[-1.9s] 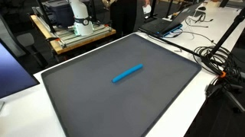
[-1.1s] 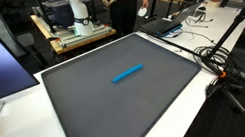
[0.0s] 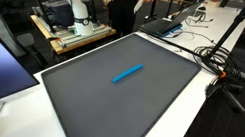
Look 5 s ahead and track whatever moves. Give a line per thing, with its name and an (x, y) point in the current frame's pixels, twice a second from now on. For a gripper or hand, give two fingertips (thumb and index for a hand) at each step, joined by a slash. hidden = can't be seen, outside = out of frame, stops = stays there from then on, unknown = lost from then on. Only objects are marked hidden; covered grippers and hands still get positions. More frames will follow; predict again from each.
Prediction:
white dough scraper: hidden hidden hidden hidden hidden (132, 0) (138, 1) (139, 2) (140, 7) (142, 12) (143, 17)
human hand on the right: (143, 2)/(146, 2) outside outside outside (141, 12)/(141, 14) (143, 9)/(145, 11) (143, 7)/(144, 10) outside outside outside outside
gripper: outside outside outside outside outside outside (135, 3)/(136, 3) (136, 4)/(137, 4) (138, 19)/(138, 19) (138, 19)/(139, 19) (139, 22)/(140, 22)

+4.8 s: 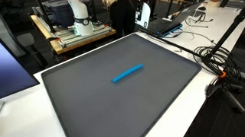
white dough scraper: (143, 15) (142, 19) (143, 28) (143, 37) (143, 46) (141, 52) (140, 57) (139, 61) (139, 62) (139, 63) (141, 63)
gripper: (139, 21)/(140, 21) (139, 24)/(140, 24) (139, 27)/(140, 27) (141, 40)/(141, 39) (140, 49)/(140, 48) (139, 51)/(140, 51) (138, 59)/(139, 59) (137, 63)/(137, 63) (136, 64)/(137, 64) (137, 65)/(137, 65) (137, 66)/(137, 66)

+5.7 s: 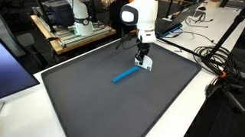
white dough scraper: (144, 62) (141, 63) (138, 64) (136, 64) (135, 65) (135, 67) (135, 67) (138, 67) (136, 66) (134, 66) (132, 66)
blue dough piece: (135, 69) (135, 69) (135, 69) (135, 69) hidden hidden hidden hidden hidden hidden (142, 68)
gripper: (141, 65)/(141, 64) (145, 62)/(145, 62) (140, 63)/(140, 63) (133, 66)/(134, 66) (132, 67)/(132, 67) (132, 68)/(132, 68) (132, 69)/(132, 69) (135, 69)/(135, 69) (140, 67)/(140, 67) (135, 66)/(136, 66) (129, 67)/(129, 67)

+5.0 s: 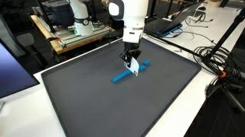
white dough scraper: (132, 66) (129, 68) (128, 69) (128, 69) (128, 69) (128, 70) (128, 69) (130, 68) (130, 67) (125, 66) (122, 66)
blue dough piece: (129, 72) (129, 72) hidden hidden hidden hidden hidden hidden hidden (134, 69) (134, 69)
human hand on the right: outside (144, 5)/(145, 7) (143, 5)/(145, 7) (143, 5)/(145, 7) (143, 5)/(145, 7) (143, 6)/(144, 8) (142, 6)/(144, 8) (142, 6)/(144, 8) (142, 7)/(144, 9) (141, 8)/(142, 10) (141, 8)/(141, 10)
gripper: (129, 67)/(129, 67) (126, 69)/(126, 69) (125, 69)/(126, 69) (125, 70)/(126, 70) (124, 70)/(124, 70) (124, 70)/(124, 70) (126, 70)/(126, 70) (130, 69)/(130, 68) (128, 69)/(129, 68) (123, 67)/(123, 67) (118, 67)/(118, 67)

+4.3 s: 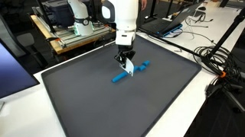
white dough scraper: (127, 66) (123, 66) (120, 66) (120, 69) (121, 70) (122, 71) (124, 71) (127, 70) (127, 68) (126, 56) (127, 34)
blue dough piece: (124, 75) (124, 75) (124, 75) (124, 75) (124, 75) hidden hidden hidden hidden (131, 72) (131, 72)
gripper: (124, 68)/(125, 68) (119, 67)/(119, 66) (118, 68)/(118, 68) (118, 70)/(118, 70) (118, 71)/(119, 70) (119, 72)/(119, 72) (120, 72)/(121, 72) (126, 70)/(126, 70) (124, 71)/(124, 70) (123, 59)/(123, 59) (125, 40)/(125, 40)

